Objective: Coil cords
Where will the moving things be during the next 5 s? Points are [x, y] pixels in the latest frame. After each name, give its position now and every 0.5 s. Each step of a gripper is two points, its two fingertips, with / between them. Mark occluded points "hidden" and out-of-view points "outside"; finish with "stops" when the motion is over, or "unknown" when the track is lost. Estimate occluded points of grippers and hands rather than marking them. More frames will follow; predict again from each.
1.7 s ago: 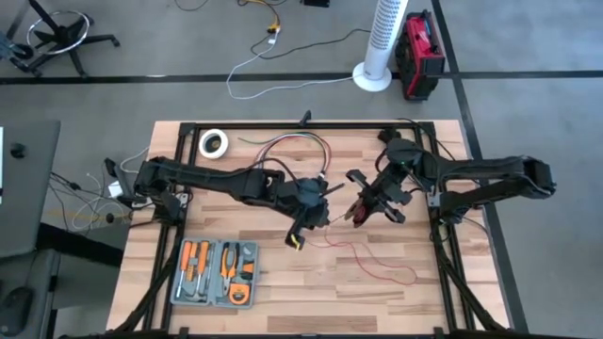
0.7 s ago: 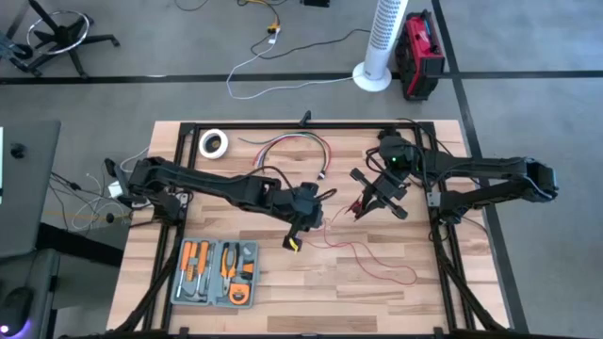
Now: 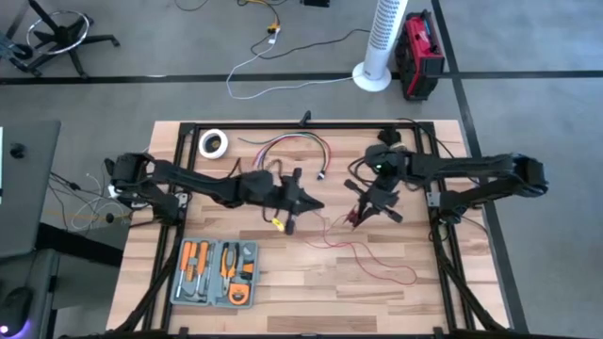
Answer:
red wire spool: [351, 218] [341, 211] [330, 204] [322, 196] [317, 184] [310, 172] [308, 168] stops
left gripper: [324, 204]/[324, 206] [323, 202]/[323, 204] [322, 199]/[322, 202] [319, 193]/[319, 196] [313, 181]/[313, 183] [306, 169]/[307, 171] stops
right gripper: [351, 214]/[354, 225] [342, 208]/[343, 219] [332, 201]/[331, 213] [324, 194]/[323, 205] [327, 182]/[326, 190] [341, 168]/[341, 171] [334, 164]/[333, 169] [322, 164]/[319, 173] [313, 163]/[308, 174] [316, 157]/[308, 169] [319, 153]/[310, 169]

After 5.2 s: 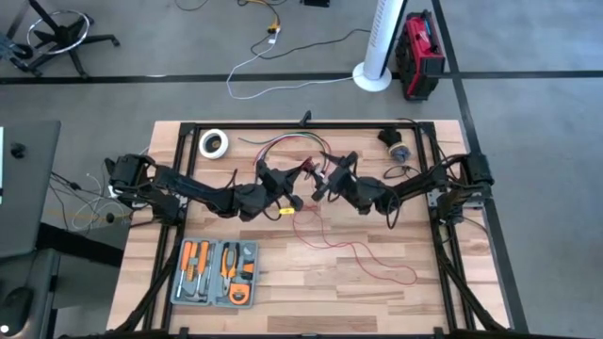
red wire spool: [310, 167] [305, 166] [304, 165] [306, 166] [309, 168] [312, 169] [313, 170] [315, 170] [324, 171] [341, 192] [344, 190]
left gripper: [303, 166]/[304, 168] [301, 165]/[301, 167] [301, 164]/[301, 166] [302, 165]/[303, 167] [305, 167]/[306, 169] [307, 168]/[308, 170] [308, 169]/[309, 170] [308, 170]/[309, 173] [303, 183]/[303, 186] [305, 202]/[305, 205] [321, 203]/[321, 208]
right gripper: [320, 152]/[312, 170] [314, 161]/[307, 167] [312, 158]/[307, 165] [314, 160]/[310, 168] [316, 163]/[311, 171] [316, 165]/[312, 172] [316, 165]/[313, 170] [318, 164]/[315, 169] [328, 164]/[325, 170] [342, 182]/[341, 190] [344, 179]/[346, 188]

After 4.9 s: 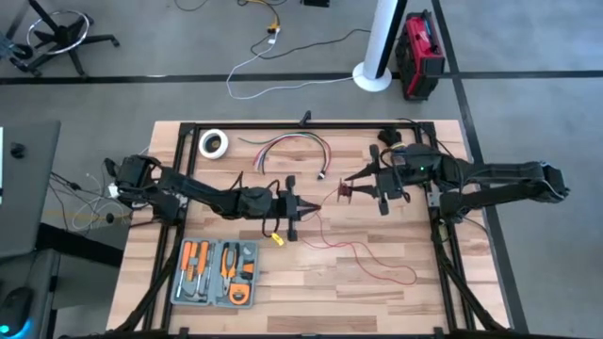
red wire spool: [345, 190] [343, 188] [336, 188] [333, 184] [322, 193] [321, 209] [325, 212] [332, 206] [339, 201] [337, 202] [337, 205]
left gripper: [321, 206]/[321, 209] [318, 191]/[320, 204] [316, 200]/[318, 206] [311, 200]/[311, 202] [316, 201]/[316, 203] [316, 192]/[316, 194] [317, 191]/[317, 195] [319, 195]/[319, 202] [321, 199]/[321, 209] [326, 191]/[326, 201] [324, 178]/[326, 187]
right gripper: [344, 180]/[346, 188] [343, 177]/[345, 186] [336, 177]/[339, 186] [334, 173]/[334, 183] [323, 183]/[325, 191] [321, 200]/[323, 207] [325, 202]/[328, 210] [332, 196]/[335, 204] [339, 190]/[342, 199] [337, 191]/[341, 200] [337, 195]/[341, 203]

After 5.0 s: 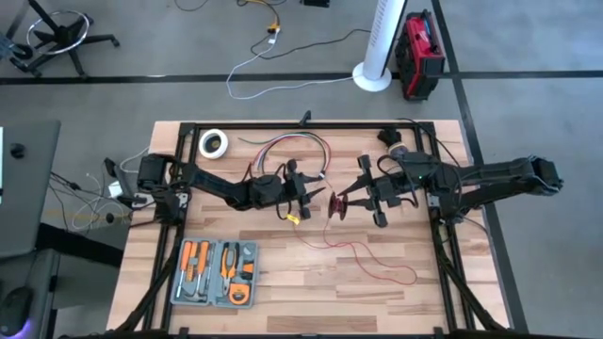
red wire spool: [337, 205] [337, 204] [335, 202] [333, 199] [332, 197] [331, 196] [331, 195] [331, 195] [334, 207] stops
left gripper: [324, 178]/[326, 187] [322, 175]/[324, 184] [320, 170]/[323, 179] [322, 170]/[324, 180] [325, 173]/[327, 182] [329, 176]/[330, 185] [330, 181]/[330, 190] [329, 189]/[327, 199] [322, 195]/[321, 205] [324, 197]/[324, 206] [326, 199]/[326, 202]
right gripper: [337, 195]/[341, 203] [337, 194]/[341, 202] [336, 192]/[339, 201] [335, 189]/[336, 198] [335, 190]/[336, 197] [335, 190]/[336, 196] [336, 192]/[335, 197] [336, 197]/[334, 199] [338, 209]/[333, 215] [339, 207]/[333, 212] [340, 205]/[334, 209]

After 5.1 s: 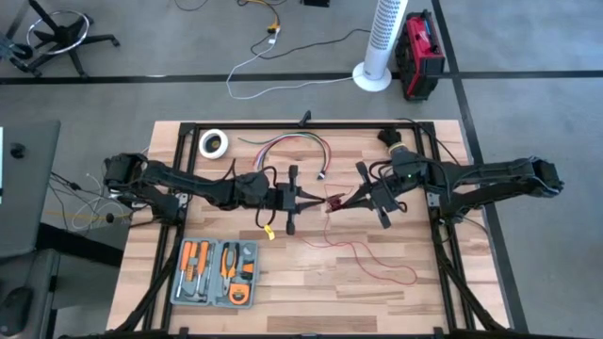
red wire spool: [334, 202] [332, 189] [324, 172] [313, 162] [316, 163] stops
left gripper: [326, 200]/[326, 202] [324, 186]/[324, 187] [318, 170]/[318, 172] [305, 162]/[306, 164] [308, 164]/[309, 166] [309, 162]/[310, 164] [310, 163]/[311, 165] [310, 164]/[311, 166] stops
right gripper: [340, 204]/[334, 208] [336, 186]/[334, 194] [360, 163]/[359, 172] [371, 165]/[365, 169] [347, 159]/[340, 166] [334, 157]/[324, 170] [332, 153]/[319, 169] [331, 152]/[321, 166] stops

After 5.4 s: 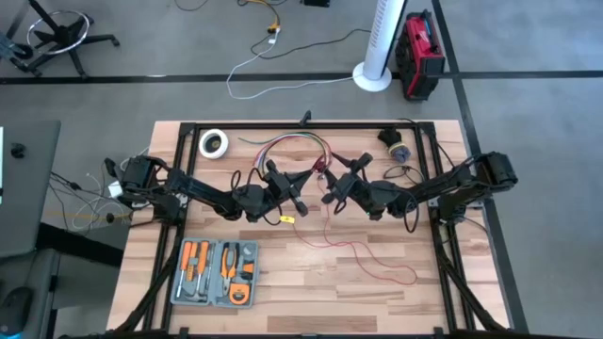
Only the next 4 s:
red wire spool: [320, 166] [321, 166] [321, 166] [329, 178] [335, 188] [337, 196] [337, 195] [338, 194] [335, 184]
left gripper: [314, 169]/[315, 170] [315, 169]/[316, 170] [301, 165]/[302, 168] [302, 175]/[302, 178] [317, 182]/[317, 187] [324, 174]/[325, 185] [323, 174]/[325, 184] [325, 179]/[325, 183] [324, 188]/[324, 189]
right gripper: [331, 153]/[323, 167] [328, 156]/[324, 167] [329, 156]/[325, 167] [332, 166]/[332, 177] [333, 174]/[338, 186] [334, 182]/[341, 194] [334, 181]/[341, 194] [336, 179]/[342, 192] [334, 170]/[339, 183]

